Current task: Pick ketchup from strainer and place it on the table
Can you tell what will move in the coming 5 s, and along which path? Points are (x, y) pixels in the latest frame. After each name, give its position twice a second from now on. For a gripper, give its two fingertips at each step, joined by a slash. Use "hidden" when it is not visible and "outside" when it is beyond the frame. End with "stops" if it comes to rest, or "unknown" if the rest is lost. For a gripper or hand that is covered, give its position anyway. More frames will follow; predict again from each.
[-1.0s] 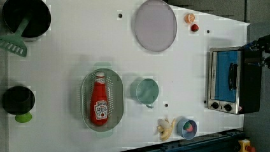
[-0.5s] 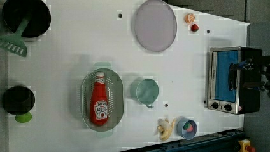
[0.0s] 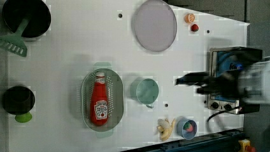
red ketchup bottle: (99, 101) (99, 101) (99, 101) (99, 101) (99, 101) (100, 100) (110, 104) (134, 90) (163, 83) (192, 77) (194, 76)
black robot gripper: (176, 82)/(197, 91) (125, 112)/(147, 115) (99, 110)/(120, 113) (94, 108)/(113, 110) (92, 107)/(109, 108) (93, 103)/(108, 104) (102, 108)/(117, 109) (126, 94)/(143, 96) (156, 85)/(171, 88) (186, 76)/(199, 81) (190, 76)/(200, 79)

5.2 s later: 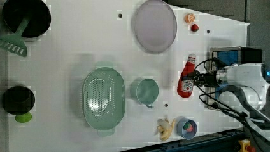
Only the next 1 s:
red ketchup bottle: (186, 78) (177, 76) (177, 75)
black robot gripper: (183, 78)/(193, 81) (176, 76)/(188, 84) (198, 64)/(212, 75)

